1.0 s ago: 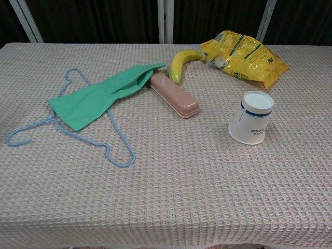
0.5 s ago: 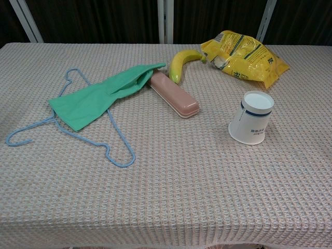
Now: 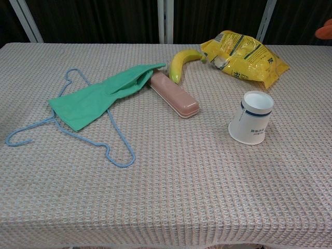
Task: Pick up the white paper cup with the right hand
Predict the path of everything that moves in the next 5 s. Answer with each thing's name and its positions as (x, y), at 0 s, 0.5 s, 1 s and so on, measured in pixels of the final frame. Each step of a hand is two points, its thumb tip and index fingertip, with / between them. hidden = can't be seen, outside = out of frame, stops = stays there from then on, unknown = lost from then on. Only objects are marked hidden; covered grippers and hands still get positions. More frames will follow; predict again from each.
white paper cup: (252, 118) (252, 118) (252, 118) (256, 106) (259, 102) (267, 121) (269, 125) (269, 125) (269, 123) (267, 113) (262, 102)
right robot hand: (331, 88)/(315, 34) (282, 123)/(223, 72) (269, 127)/(231, 101) (269, 116)/(248, 90) (266, 113)/(258, 84) (286, 123)/(270, 70) (299, 131)/(262, 73) (287, 139)/(245, 81) (271, 142)/(240, 99) (264, 128)/(250, 100) (259, 110)/(251, 76)

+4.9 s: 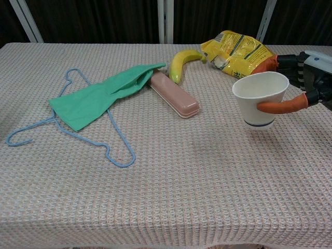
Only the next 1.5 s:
white paper cup: (260, 99) (269, 114) (273, 120) (273, 120)
right robot hand: (257, 106)/(250, 77) (265, 124)/(256, 73) outside outside

